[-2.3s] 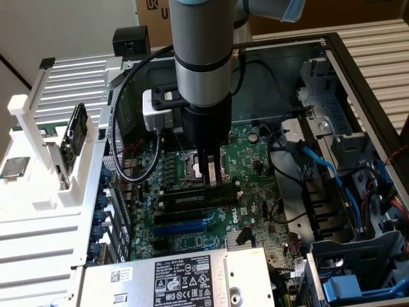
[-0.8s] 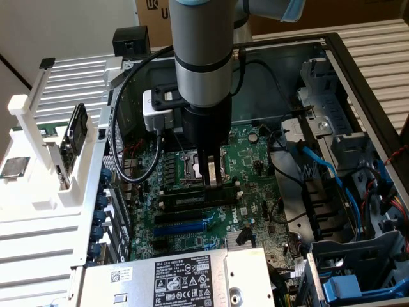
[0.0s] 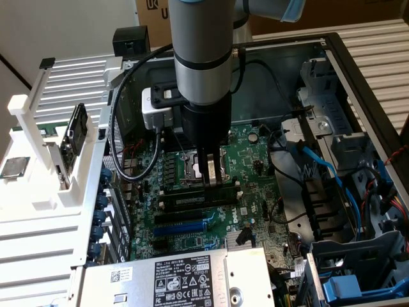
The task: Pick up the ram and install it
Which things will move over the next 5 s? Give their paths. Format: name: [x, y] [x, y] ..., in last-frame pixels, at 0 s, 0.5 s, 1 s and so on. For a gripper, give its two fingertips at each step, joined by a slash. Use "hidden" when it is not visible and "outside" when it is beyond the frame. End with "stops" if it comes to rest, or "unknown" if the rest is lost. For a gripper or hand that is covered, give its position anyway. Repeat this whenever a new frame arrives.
black robot gripper: [213, 200]/[212, 191] [211, 196]/[210, 187] [210, 193]/[209, 184] [209, 191]/[208, 182] [209, 191]/[208, 182] [209, 191]/[208, 182] [209, 189]/[208, 184] stops

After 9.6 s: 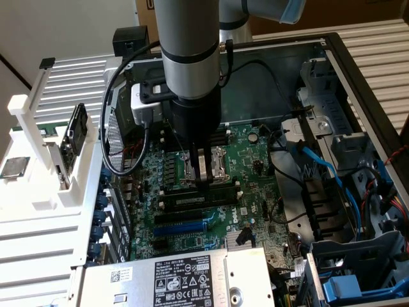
black robot gripper: [203, 191]/[203, 187] [203, 191]/[203, 188] [203, 191]/[203, 188] [203, 192]/[203, 189] [203, 192]/[203, 189] [204, 192]/[203, 189] [204, 191]/[203, 188] [203, 184]/[202, 181] [202, 180]/[202, 177] stops

